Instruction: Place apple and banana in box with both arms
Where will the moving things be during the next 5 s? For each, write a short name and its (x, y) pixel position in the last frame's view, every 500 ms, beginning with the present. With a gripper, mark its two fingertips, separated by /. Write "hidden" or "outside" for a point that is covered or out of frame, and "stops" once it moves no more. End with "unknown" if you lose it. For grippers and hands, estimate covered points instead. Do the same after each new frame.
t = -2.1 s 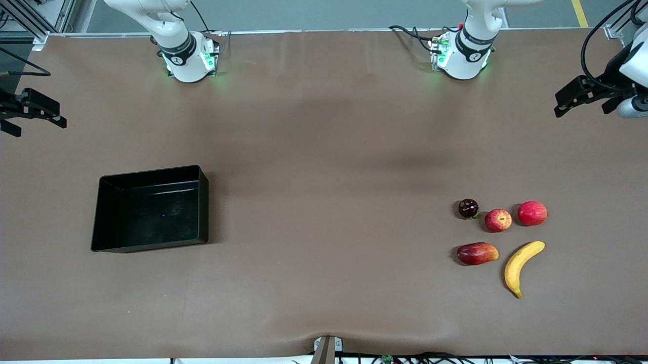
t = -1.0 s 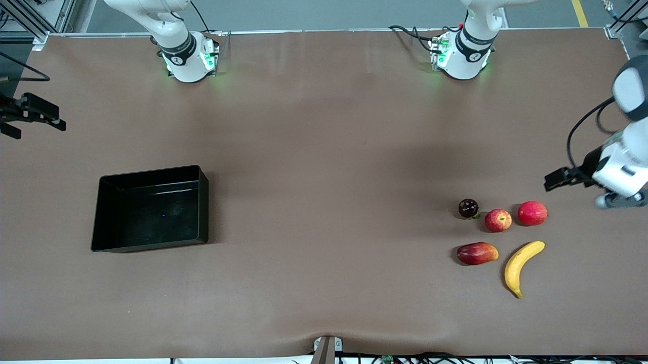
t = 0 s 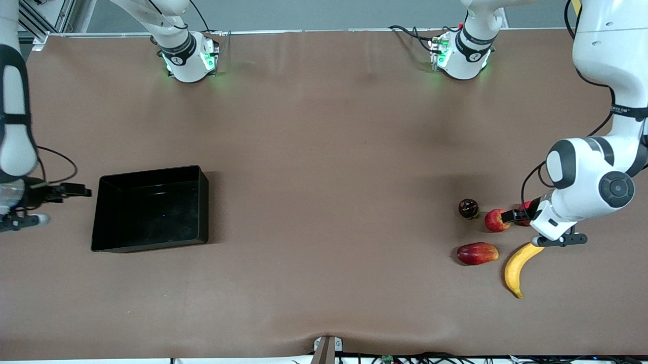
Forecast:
black box: (151, 209) (151, 209) (160, 206) (190, 199) (269, 196) (343, 192) (354, 194) stops
red-yellow apple: (498, 220) (498, 220) (499, 221) (505, 221) (516, 215) (497, 201) (453, 186) (403, 177) (382, 179) (379, 182) (378, 184)
robot's left gripper: (504, 221)/(532, 218) (493, 225)/(520, 223) (487, 223)/(514, 221) (492, 226)/(512, 225) (511, 219)/(534, 218) (478, 204)/(501, 202) (439, 189)/(461, 185) (391, 181)/(411, 175) (370, 183)/(388, 177) (369, 186)/(386, 180) (364, 193)/(389, 185)
robot's right gripper: (62, 199)/(89, 193) (100, 210)/(119, 203) (112, 210)/(113, 209) (133, 203)/(134, 203) (222, 193)/(224, 193) (300, 186)/(302, 186) (284, 199)/(300, 200) (201, 198)/(232, 205) (97, 173)/(130, 185) (29, 150)/(67, 157) (39, 140)/(77, 144)

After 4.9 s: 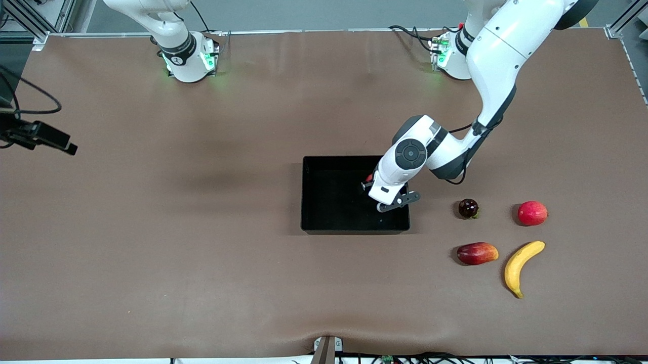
yellow banana: (518, 267) (518, 267) (518, 267) (518, 267) (518, 267) (522, 270) (538, 276) (544, 276) (495, 258) (420, 232) (365, 204)
robot's left gripper: (365, 190)/(387, 182) (387, 200)/(415, 189) (462, 220)/(493, 214) (508, 237)/(540, 240) (508, 244)/(537, 258) (508, 249)/(529, 261) (545, 267)/(556, 275) (544, 262)/(555, 270) (492, 243)/(503, 249) (405, 218)/(417, 221) (350, 193)/(362, 194)
robot's right gripper: (36, 146)/(73, 151) (32, 139)/(74, 140) (26, 139)/(69, 140) stops

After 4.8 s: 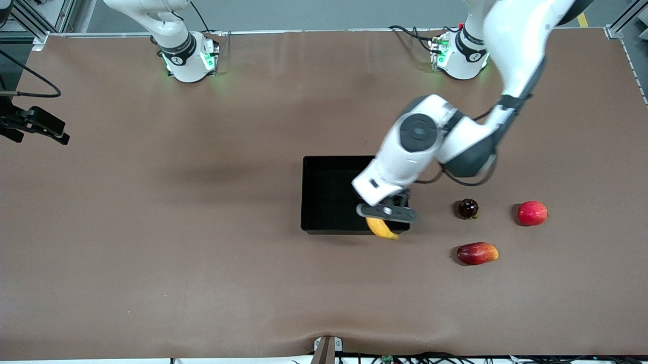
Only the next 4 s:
yellow banana: (378, 211) (347, 194) (342, 196) (337, 197) stops
robot's left gripper: (368, 201)/(379, 203) (336, 186)/(347, 186) (326, 193)/(336, 193) (323, 193)/(332, 194) (325, 201)/(352, 202) (407, 206)/(444, 204) (508, 181)/(551, 180) (524, 134)/(568, 134) (526, 102)/(571, 104)

